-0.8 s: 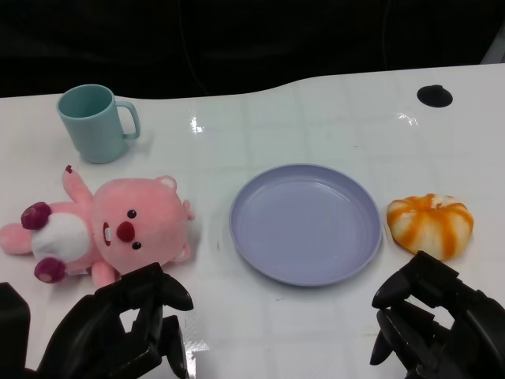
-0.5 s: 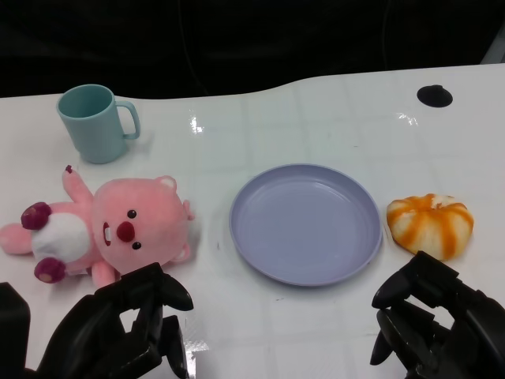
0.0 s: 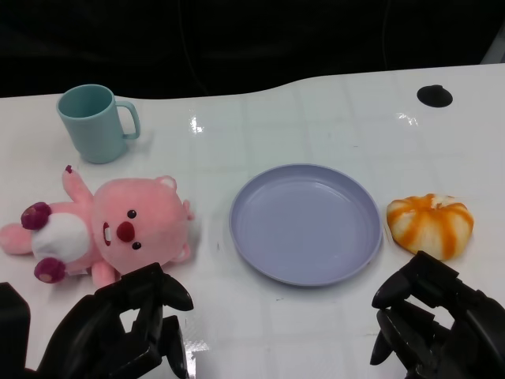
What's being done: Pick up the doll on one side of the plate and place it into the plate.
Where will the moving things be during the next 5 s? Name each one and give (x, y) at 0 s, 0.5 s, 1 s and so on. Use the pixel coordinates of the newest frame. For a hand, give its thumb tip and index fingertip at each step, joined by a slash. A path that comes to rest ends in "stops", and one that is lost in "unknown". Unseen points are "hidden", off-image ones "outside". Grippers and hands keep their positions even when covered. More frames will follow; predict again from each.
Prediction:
pink plush doll: (107, 228) (107, 228) (107, 228) (107, 228) (107, 228) (107, 228) (107, 226) (108, 221) (109, 215) (110, 210) (116, 156)
left robot hand: (186, 377)/(191, 307) (189, 366)/(195, 299) (181, 300)/(185, 245) (148, 279)/(150, 200) (96, 268)/(99, 166) (78, 255)/(83, 163) (73, 255)/(84, 186) (74, 250)/(85, 191) (76, 243)/(85, 189) (77, 235)/(85, 188) (81, 187)/(89, 138)
right robot hand: (372, 363)/(374, 305) (372, 363)/(374, 305) (373, 363)/(375, 305) (375, 361)/(377, 303) (376, 361)/(379, 302) (375, 360)/(377, 302) (374, 362)/(375, 304) (371, 363)/(373, 304) (369, 363)/(370, 304) (366, 363)/(368, 304) (361, 363)/(362, 303)

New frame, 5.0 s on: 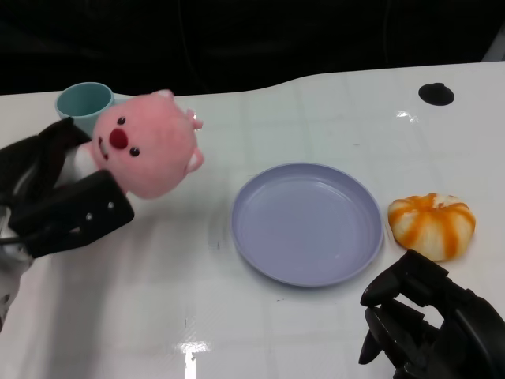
pink plush doll: (116, 156) (198, 138) (261, 146) (294, 172) (307, 189) (304, 191) (301, 194) stops
left robot hand: (81, 187)/(89, 138) (162, 165)/(172, 112) (225, 165)/(237, 117) (257, 185)/(271, 142) (271, 197)/(285, 157) (273, 203)/(298, 142) (272, 208)/(304, 131) (260, 220)/(283, 146) (232, 249)/(257, 195) (204, 312)/(232, 263) (187, 351)/(213, 292)
right robot hand: (361, 363)/(362, 303) (368, 367)/(370, 307) (370, 368)/(372, 308) (369, 369)/(371, 309) (365, 371)/(365, 311) (364, 370)/(365, 310) (364, 369)/(365, 310) (365, 368)/(366, 308) (363, 371)/(364, 311) (362, 369)/(362, 309) (367, 367)/(368, 307)

